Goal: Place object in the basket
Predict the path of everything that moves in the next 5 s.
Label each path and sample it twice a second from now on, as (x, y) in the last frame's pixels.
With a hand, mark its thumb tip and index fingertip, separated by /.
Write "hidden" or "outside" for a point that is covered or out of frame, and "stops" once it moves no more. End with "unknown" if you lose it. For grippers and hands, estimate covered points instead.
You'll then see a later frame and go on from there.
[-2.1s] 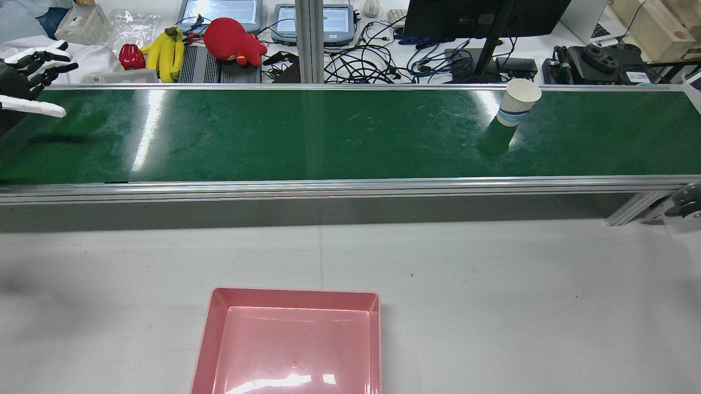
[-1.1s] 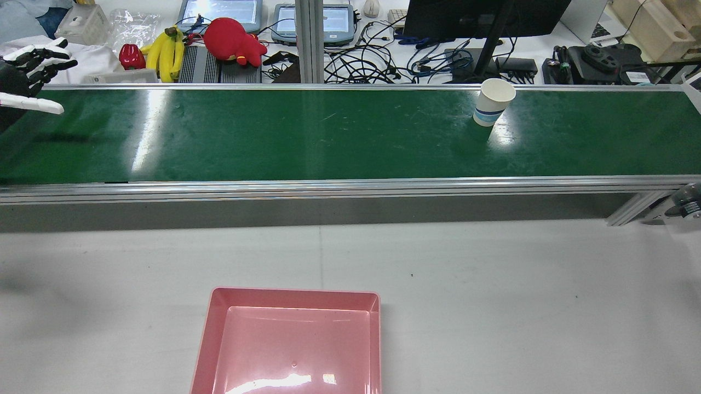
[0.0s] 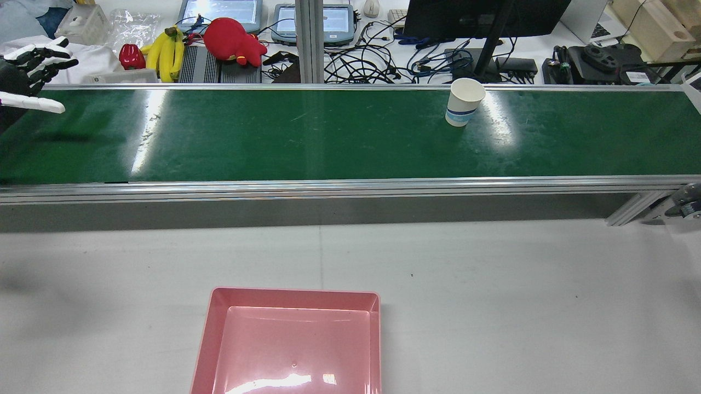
white paper cup with blue stripes: (464, 102) (452, 102) (439, 102) (426, 102) (413, 101) (401, 101) (387, 101) (374, 101) (361, 101) (348, 101) (334, 101)
black and white robot hand: (64, 109)/(69, 56) (64, 109)/(70, 55) (65, 109)/(71, 54) (66, 108)/(73, 52) (73, 103)/(78, 48) (81, 99)/(85, 45) (90, 101)/(93, 49) (105, 106)/(109, 55) (111, 110)/(115, 61) (114, 112)/(118, 63) (117, 115)/(122, 65)

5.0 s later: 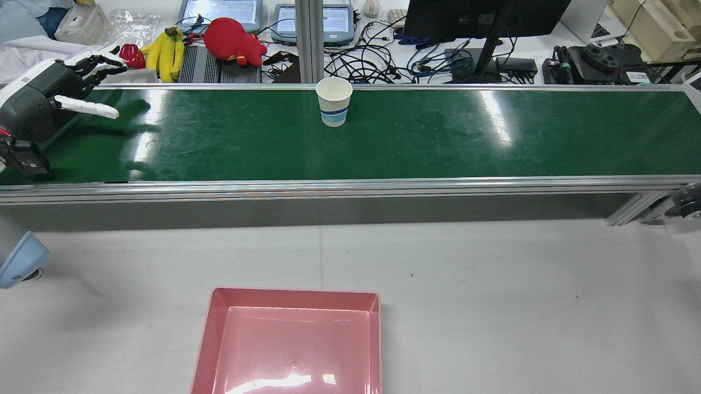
white paper cup with blue stripes: (334, 101) (320, 101) (306, 101) (292, 101) (279, 101) (266, 101) (253, 101) (239, 101) (226, 101) (212, 101) (197, 101)

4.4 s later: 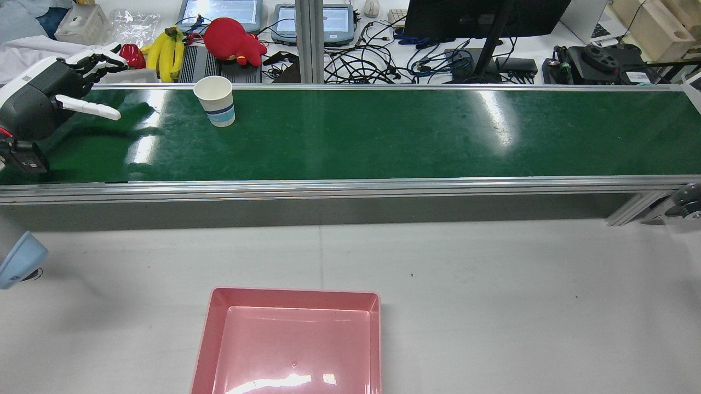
white paper cup with blue stripes: (216, 101) (200, 101) (187, 101) (173, 101) (159, 101) (143, 101) (130, 101) (117, 101) (107, 101) (101, 96) (98, 85)
black and white robot hand: (119, 116)/(123, 66) (118, 117)/(122, 67) (119, 120)/(122, 70) (124, 121)/(128, 74) (123, 121)/(126, 73) (118, 120)/(122, 71) (121, 123)/(124, 73) (119, 125)/(123, 74) (123, 120)/(118, 80) (125, 113)/(114, 76) (126, 101)/(111, 64)

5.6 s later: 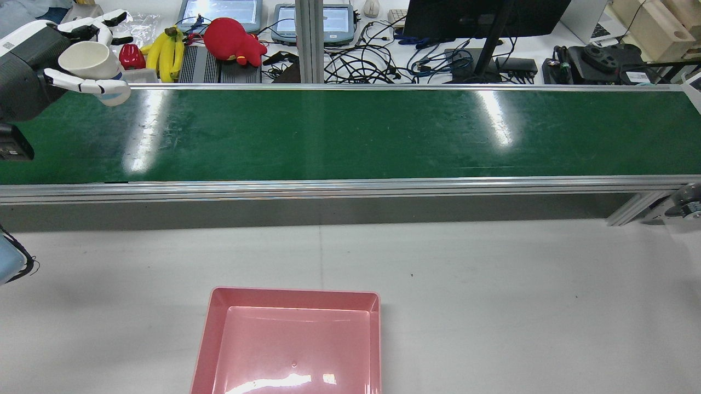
white paper cup with blue stripes: (95, 72) (145, 119) (214, 208) (242, 253) (252, 280) (254, 312) (254, 336) (257, 329) stops
black and white robot hand: (127, 88)/(107, 48) (176, 140)/(160, 97) (238, 242)/(231, 190) (263, 293)/(262, 234) (264, 329)/(273, 259) (255, 343)/(275, 269) (244, 347)/(273, 273) (227, 341)/(252, 265) (182, 314)/(197, 241) (91, 230)/(116, 161) (56, 197)/(95, 116)

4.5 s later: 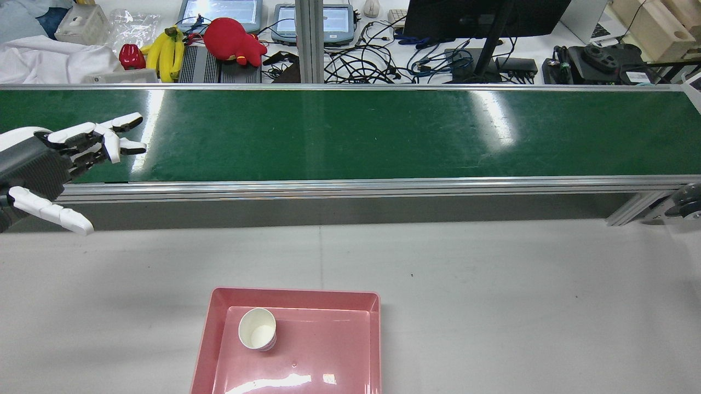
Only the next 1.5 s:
black and white robot hand: (91, 230)/(116, 161) (56, 197)/(95, 116) (42, 169)/(72, 97) (34, 154)/(58, 86)

